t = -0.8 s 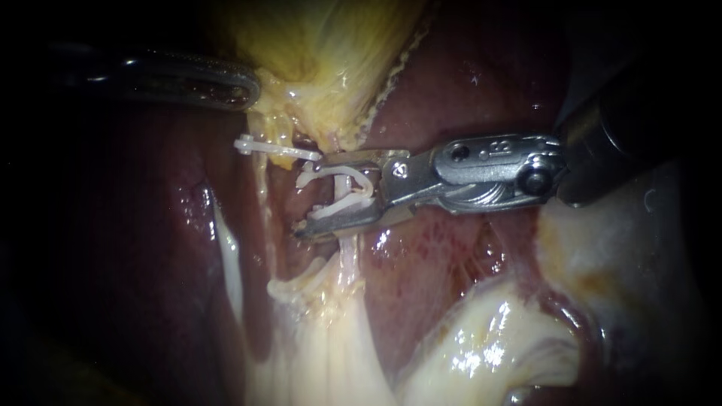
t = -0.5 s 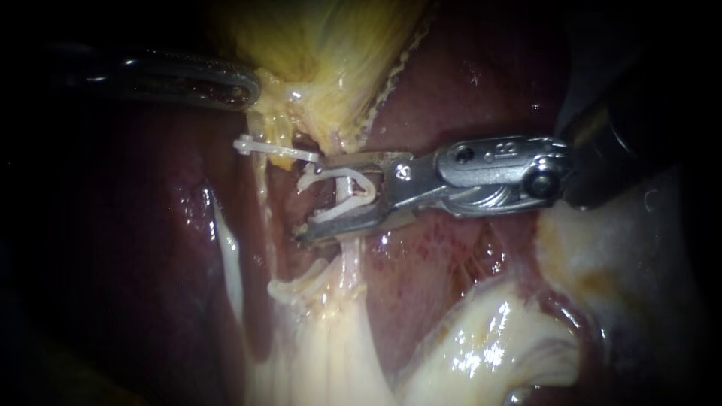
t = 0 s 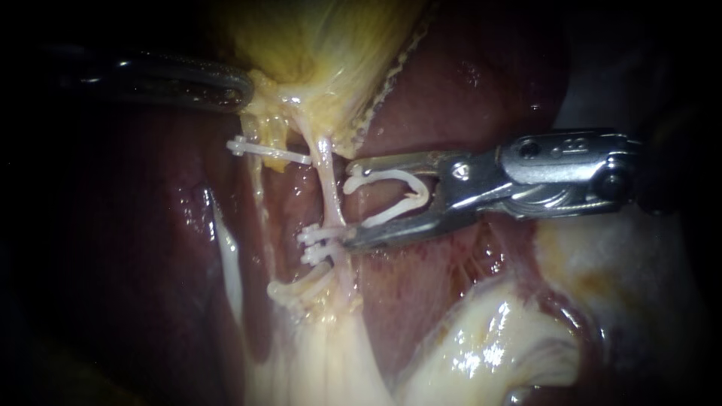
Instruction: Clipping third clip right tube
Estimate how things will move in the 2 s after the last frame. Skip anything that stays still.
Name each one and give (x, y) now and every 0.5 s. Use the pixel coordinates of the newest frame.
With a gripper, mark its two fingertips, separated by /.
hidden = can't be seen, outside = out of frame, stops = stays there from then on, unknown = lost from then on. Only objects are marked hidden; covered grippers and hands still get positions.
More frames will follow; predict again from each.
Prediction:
white surgical clip: (390, 196) (353, 195) (332, 196) (326, 189) (331, 170)
right gripper: (350, 169)/(344, 242) (315, 180)/(310, 231) (291, 177)/(288, 232) (281, 178)/(280, 221) (282, 170)/(279, 193)

